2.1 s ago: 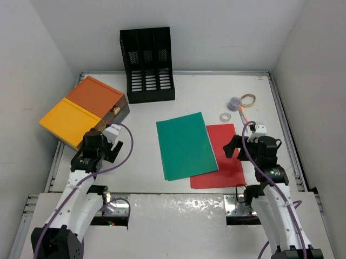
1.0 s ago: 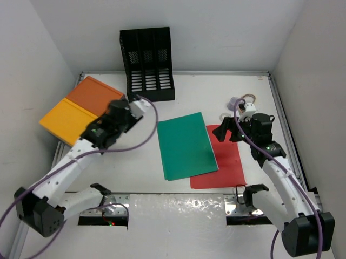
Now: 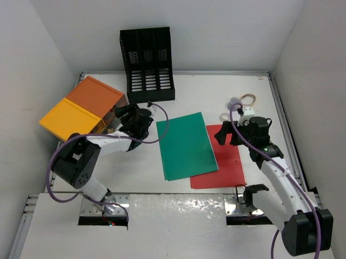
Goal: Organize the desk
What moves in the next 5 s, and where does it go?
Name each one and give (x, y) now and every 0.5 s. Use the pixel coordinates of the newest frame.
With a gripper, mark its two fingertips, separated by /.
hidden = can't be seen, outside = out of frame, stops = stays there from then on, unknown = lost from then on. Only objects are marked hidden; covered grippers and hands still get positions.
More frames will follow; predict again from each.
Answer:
clear drawer with gold knob: (109, 106) (109, 106) (110, 106) (114, 108) (118, 111) (122, 113) (126, 116) (129, 117) stops
robot's left gripper: (116, 108)/(122, 116) (116, 106)/(121, 113) (114, 107)/(119, 113) (115, 109)/(117, 112) (125, 114)/(126, 116) (140, 125)/(141, 126) (142, 119)/(146, 127) (136, 93)/(151, 109) (91, 84)/(113, 94) (93, 98)/(114, 107) (94, 98)/(115, 107)
robot's right gripper: (215, 135)/(232, 133) (215, 136)/(232, 134) (215, 137)/(232, 134) (215, 137)/(232, 134) (215, 139)/(232, 136) (217, 140)/(234, 139) (219, 135)/(237, 134) (237, 107)/(247, 109) (248, 91)/(258, 95) (231, 99)/(244, 100) (227, 106)/(236, 105)

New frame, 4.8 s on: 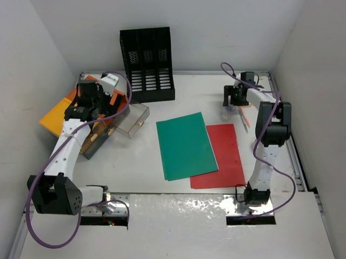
small clear jar of paper clips: (231, 105) (230, 101) (208, 108) (187, 125) (179, 123) (179, 131) (177, 133) (169, 135) (162, 135) (160, 133) (158, 130)
robot's left gripper: (94, 98)/(115, 107) (98, 99)/(117, 109) (134, 102)/(146, 119) (146, 106)/(156, 125) (120, 90)/(127, 112) (134, 103)/(139, 128) (150, 110)/(160, 126) (151, 119)/(152, 144) (153, 123)/(154, 147) (154, 123)/(156, 145) (154, 127)/(156, 141)
robot's right gripper: (225, 105)/(238, 105) (228, 106)/(237, 105) (204, 99)/(212, 92) (183, 136)/(187, 124) (177, 125)/(182, 114) (178, 141)/(180, 128) (177, 138)/(180, 126) (167, 137)/(168, 124) (163, 143)/(162, 129) (158, 139)/(158, 125) (157, 139)/(156, 125)

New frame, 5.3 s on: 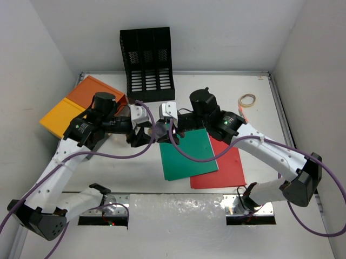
small clear jar of paper clips: (158, 130) (154, 124) (143, 114) (133, 110) (132, 112) stops
robot's left gripper: (154, 128)/(156, 141) (150, 124)/(154, 135) (137, 114)/(146, 123) (126, 105)/(136, 111) (123, 107)/(133, 112) (125, 109)/(134, 114) stops
robot's right gripper: (157, 139)/(156, 125) (156, 138)/(159, 114) (162, 128)/(172, 108) (174, 133)/(187, 114) (172, 136)/(184, 117) stops

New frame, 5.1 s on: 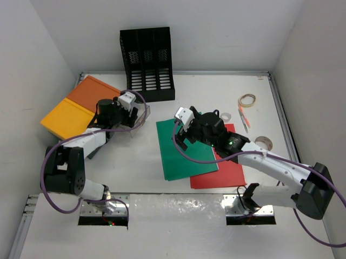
clear drawer with gold knob: (132, 118) (132, 118) (132, 118) (132, 118) (127, 115) (118, 109) (110, 106) stops
robot's left gripper: (126, 109)/(137, 116) (125, 111)/(137, 118) (123, 95)/(134, 103) (139, 126)/(142, 132) (138, 132)/(141, 136) (126, 119)/(130, 123) (115, 115)/(120, 118) (117, 119)/(122, 122) (104, 128)/(109, 133) (91, 134)/(97, 139) (92, 133)/(98, 139)
robot's right gripper: (173, 138)/(184, 119) (173, 138)/(184, 119) (174, 137)/(186, 118) (187, 130)/(203, 116) (191, 136)/(207, 123) (191, 136)/(207, 124) (191, 138)/(207, 126) (192, 138)/(207, 125) (191, 136)/(207, 124) (190, 138)/(206, 127) (189, 139)/(205, 127)

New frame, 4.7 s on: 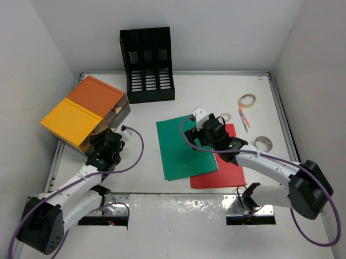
robot's left gripper: (92, 136)/(97, 141) (93, 133)/(99, 140) (95, 132)/(97, 135) (96, 132)/(99, 135) (107, 135)/(108, 135) (95, 133)/(103, 143) (95, 133)/(101, 140) (96, 133)/(100, 139) (97, 132)/(98, 133) (99, 131)/(102, 134) (104, 125)/(107, 139)

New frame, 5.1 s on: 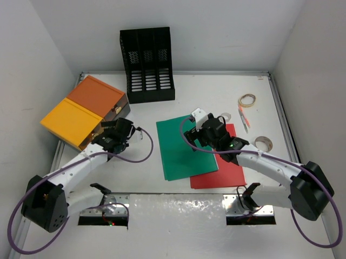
robot's left gripper: (104, 124)/(106, 139) (97, 129)/(93, 145) (98, 130)/(92, 145) (100, 129)/(95, 141) (98, 132)/(92, 145) (97, 135)/(95, 138) (103, 130)/(102, 136) (77, 96)/(89, 103) (43, 122)/(58, 123) (42, 125)/(57, 126) (46, 128)/(60, 130)
robot's right gripper: (189, 139)/(204, 127) (189, 139)/(204, 127) (189, 140)/(204, 127) (189, 139)/(205, 127) (190, 140)/(205, 127) (190, 139)/(206, 126) (190, 139)/(206, 127) (171, 128)/(186, 121) (108, 134)/(121, 133) (90, 134)/(100, 138) (89, 134)/(96, 138)

